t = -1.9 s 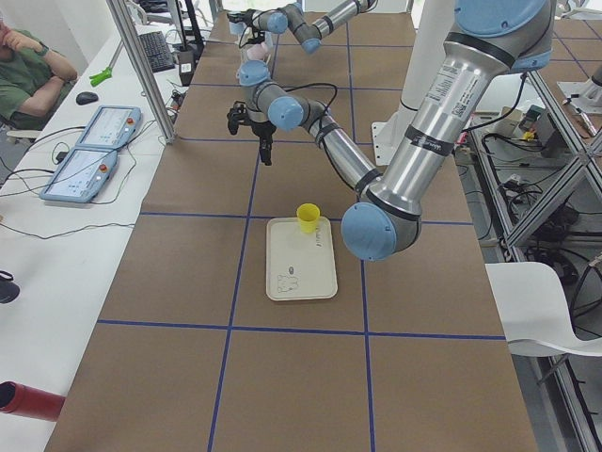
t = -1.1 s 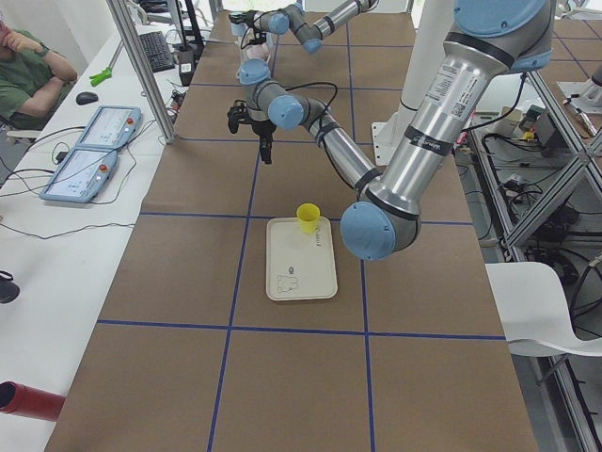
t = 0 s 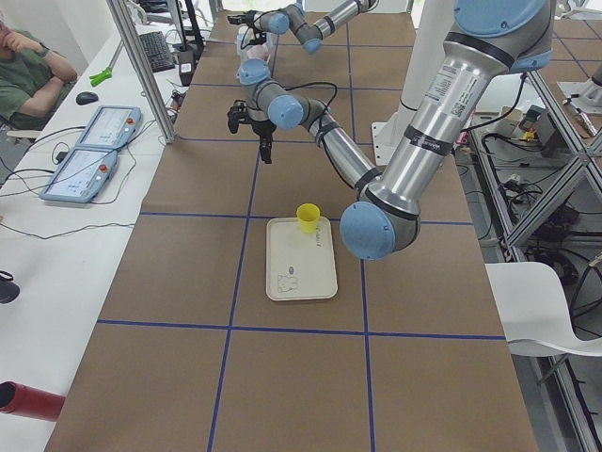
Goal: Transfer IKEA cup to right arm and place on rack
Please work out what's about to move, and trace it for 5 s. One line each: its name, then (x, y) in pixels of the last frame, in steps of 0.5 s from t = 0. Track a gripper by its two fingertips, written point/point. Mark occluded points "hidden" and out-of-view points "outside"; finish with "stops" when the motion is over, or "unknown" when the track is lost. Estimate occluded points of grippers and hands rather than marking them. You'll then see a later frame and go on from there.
yellow cup: (308, 218) (308, 218) (308, 218) (308, 218) (308, 218) (308, 218) (309, 217) (310, 217) (312, 210) (307, 189) (292, 150)
robot's left gripper: (269, 163)/(270, 143) (269, 162)/(270, 142) (265, 169)/(268, 150) (274, 202)/(280, 182) (290, 223)/(296, 203) (305, 227)/(308, 206) (309, 232)/(312, 212) (311, 225)/(312, 219) (315, 215)/(315, 214) (311, 196)/(311, 195) (294, 152)/(294, 151)
robot's right gripper: (244, 14)/(230, 18) (242, 17)/(227, 16) (246, 33)/(231, 22) (253, 45)/(240, 29) (261, 52)/(250, 38) (265, 55)/(255, 42) (267, 57)/(256, 44) (267, 58)/(257, 45) (268, 60)/(257, 47) (268, 63)/(257, 51) (267, 71)/(255, 57)

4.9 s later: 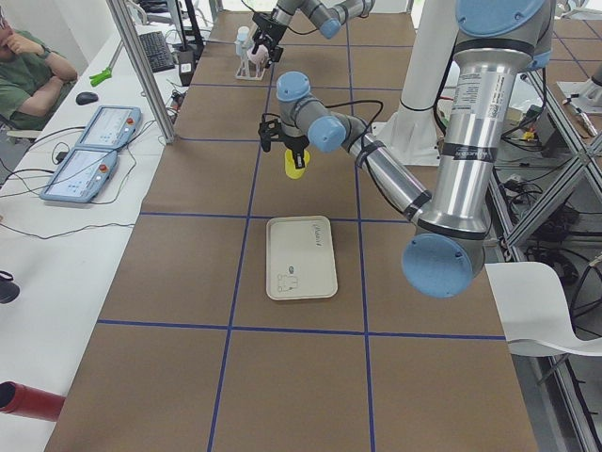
yellow cup: (296, 164) (281, 112) hidden hidden hidden hidden hidden hidden hidden hidden hidden
robot's left gripper: (298, 166)/(298, 166) (287, 116)/(287, 115) (280, 92)/(280, 92) (275, 80)/(275, 80) (274, 76)/(273, 76) (278, 77)/(278, 77) (282, 78)/(281, 77) (283, 78)/(282, 77) (284, 78)/(283, 77) (284, 77)/(283, 77) (289, 80)/(279, 66)
robot's right gripper: (267, 68)/(255, 55) (270, 79)/(256, 65) (278, 88)/(262, 75) (287, 91)/(269, 78) (288, 91)/(271, 77) (287, 90)/(271, 75) (287, 89)/(270, 74) (287, 89)/(270, 74) (287, 89)/(270, 74) (286, 89)/(272, 77) (286, 91)/(275, 80)

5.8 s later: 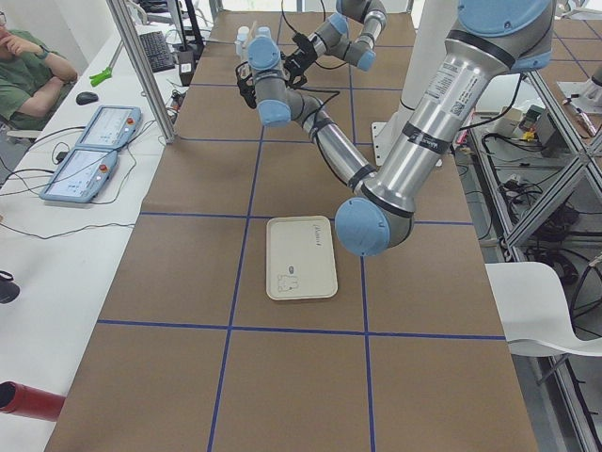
yellow cup: hidden hidden (249, 59) (244, 43) (238, 26) (234, 18) (231, 16) (229, 18) (229, 21) (231, 25) (233, 29)
robot's left gripper: (286, 110)/(275, 87) (277, 139)/(270, 115) (264, 178)/(261, 154) (254, 205)/(258, 182) (255, 207)/(259, 185) stops
robot's right gripper: (280, 92)/(269, 81) (270, 90)/(261, 78) (260, 70)/(252, 56) (255, 49)/(245, 36) (246, 24)/(234, 15) (239, 9)/(228, 5) (236, 3)/(225, 3) (234, 5)/(223, 6) (232, 11)/(221, 12) (233, 14)/(222, 16) (237, 18)/(226, 20)

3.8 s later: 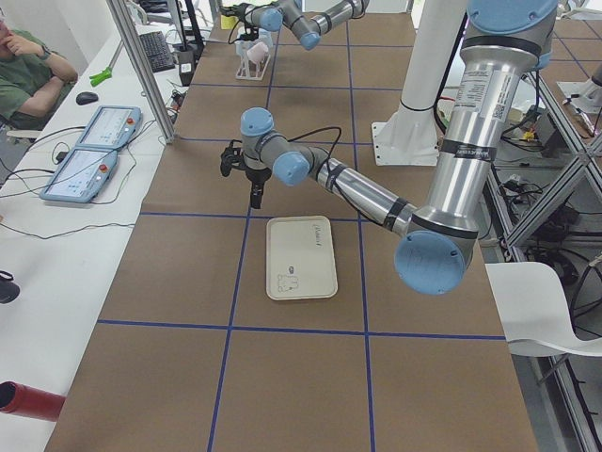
yellow cup: (228, 19) (230, 23) (232, 27) (234, 31) (235, 38) (236, 46) stops
robot's left gripper: (257, 207)/(262, 185) (258, 207)/(262, 185) (258, 208)/(262, 186) (258, 209)/(262, 187) (258, 210)/(262, 187) (258, 210)/(262, 187) (258, 209)/(262, 187) (253, 210)/(259, 188) (237, 231)/(249, 208) (236, 275)/(250, 248) (252, 305)/(262, 275)
robot's right gripper: (233, 7)/(222, 8) (231, 13)/(221, 15) (235, 16)/(224, 18) (239, 19)/(228, 22) (239, 20)/(229, 23) (241, 21)/(228, 25) (242, 22)/(227, 25) (242, 28)/(226, 22) (246, 40)/(232, 24) (244, 38)/(235, 23) (247, 36)/(239, 23)

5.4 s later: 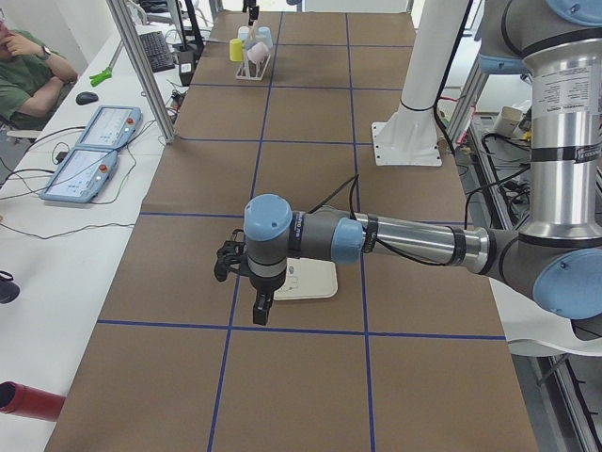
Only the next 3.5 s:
robot's left gripper: (264, 319)/(273, 286) (277, 333)/(286, 299) (286, 334)/(293, 299) (285, 330)/(293, 295) stops
robot's right gripper: (251, 26)/(245, 14) (273, 12)/(269, 3) (298, 9)/(297, 2) stops

